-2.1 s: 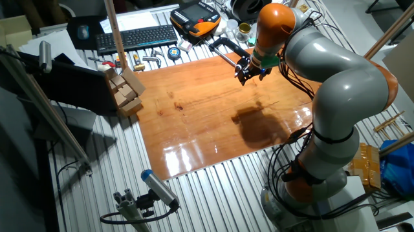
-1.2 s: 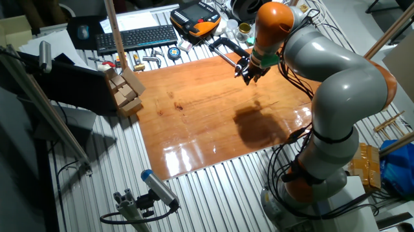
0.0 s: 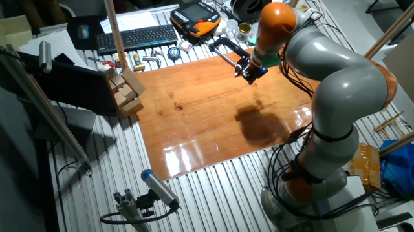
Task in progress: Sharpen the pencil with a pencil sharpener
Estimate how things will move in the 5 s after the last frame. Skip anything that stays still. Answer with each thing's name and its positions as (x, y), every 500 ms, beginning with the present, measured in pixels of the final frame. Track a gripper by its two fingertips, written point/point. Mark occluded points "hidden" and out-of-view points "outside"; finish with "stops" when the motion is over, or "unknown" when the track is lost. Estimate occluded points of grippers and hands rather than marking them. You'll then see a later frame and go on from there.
gripper: (249, 83)/(249, 83) (247, 84)/(247, 84) (246, 84)/(246, 84) (243, 81)/(243, 81) (241, 80)/(241, 80) (241, 80)/(241, 80) (241, 80)/(241, 80) (241, 80)/(241, 80) (240, 79)/(240, 79) (236, 78)/(236, 78) (235, 79)/(235, 79)

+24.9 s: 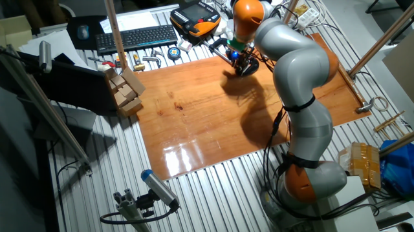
gripper: (232, 66)/(234, 67) (234, 67)/(235, 68) (235, 67)/(236, 68) (236, 68)/(238, 69) (238, 68)/(240, 69) (238, 69)/(241, 70) (237, 68)/(244, 72) (237, 69)/(244, 74) (237, 71)/(244, 75) (238, 73)/(242, 76) (236, 74)/(240, 77)

